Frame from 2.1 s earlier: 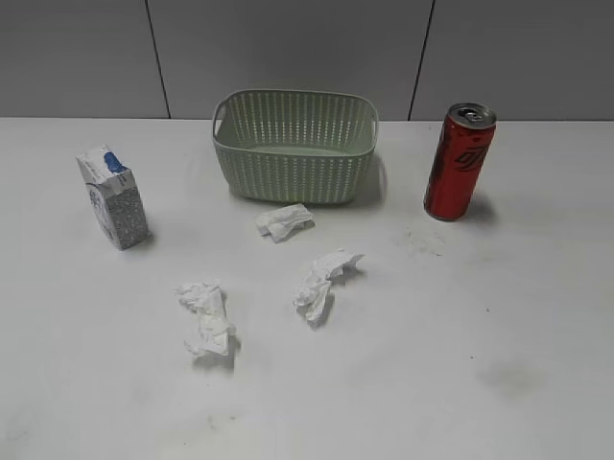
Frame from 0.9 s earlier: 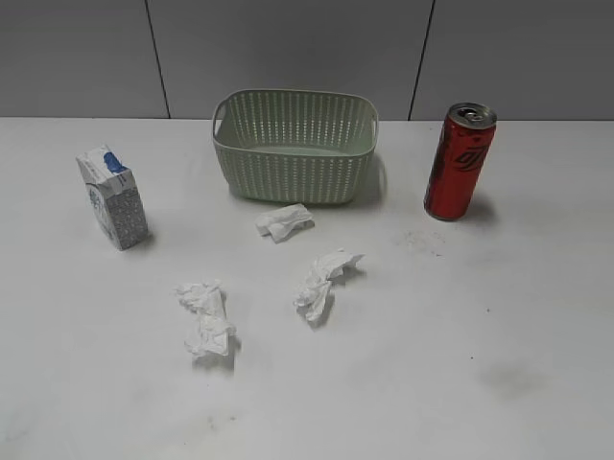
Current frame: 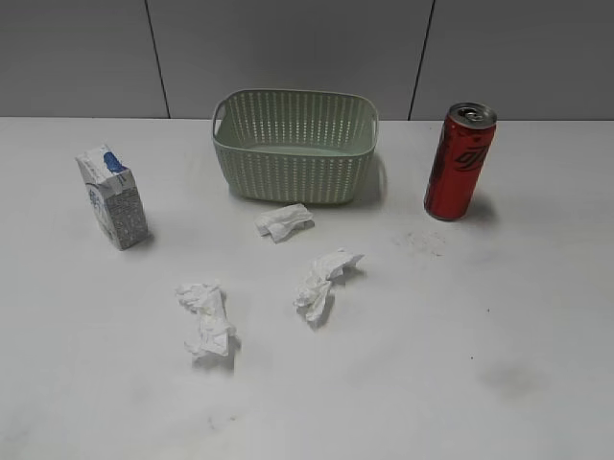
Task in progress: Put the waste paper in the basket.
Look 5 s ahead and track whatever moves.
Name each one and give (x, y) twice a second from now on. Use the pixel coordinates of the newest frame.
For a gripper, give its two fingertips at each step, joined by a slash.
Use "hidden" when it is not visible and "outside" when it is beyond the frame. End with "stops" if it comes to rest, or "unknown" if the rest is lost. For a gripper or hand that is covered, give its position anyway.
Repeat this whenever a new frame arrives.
twisted white tissue: (324, 283) (324, 283) (324, 283) (323, 283) (324, 286) (328, 248) (331, 190) (335, 131) (335, 145) hidden hidden
robot's right gripper: outside outside (425, 265)/(477, 257) (315, 252)/(365, 262) (303, 268)/(349, 273) (339, 280)/(342, 280) (306, 86)/(306, 86) (312, 82)/(314, 82) (297, 92)/(342, 87) (244, 180)/(297, 169) (249, 216)/(296, 211)

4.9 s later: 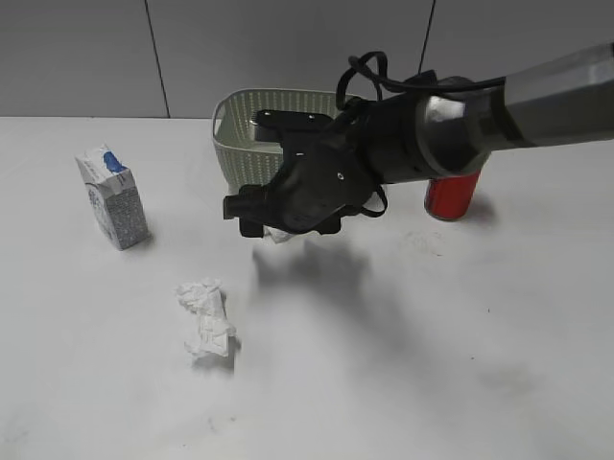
small folded white tissue: (284, 221) (284, 221) hidden (278, 171) (293, 123) (286, 132) hidden hidden hidden hidden hidden
large crumpled white tissue: (206, 318) (206, 318) (206, 318) (206, 318) (206, 318) (206, 318) (206, 318) (206, 316) (206, 312) (215, 280) (247, 173)
robot's right gripper: (250, 225)/(298, 223) (258, 213)/(303, 210) (272, 221)/(286, 221) (264, 117)/(264, 117) (297, 81)/(300, 81) (296, 96)/(345, 93) (270, 144)/(319, 132) (182, 310)/(228, 275) (194, 342)/(230, 314) (199, 238)/(199, 237) (256, 23)/(257, 22)

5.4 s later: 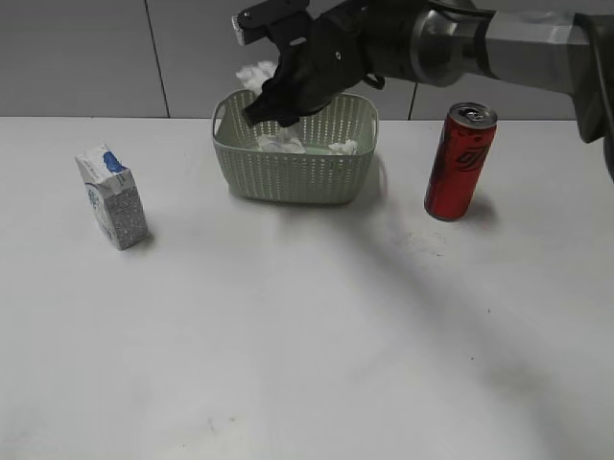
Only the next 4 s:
large crumpled white tissue: (270, 96) (276, 126) (279, 145) stops
robot's right gripper: (274, 111)/(292, 101) (262, 109)/(302, 89) (331, 83)/(374, 61) (574, 65)/outside outside outside outside outside outside

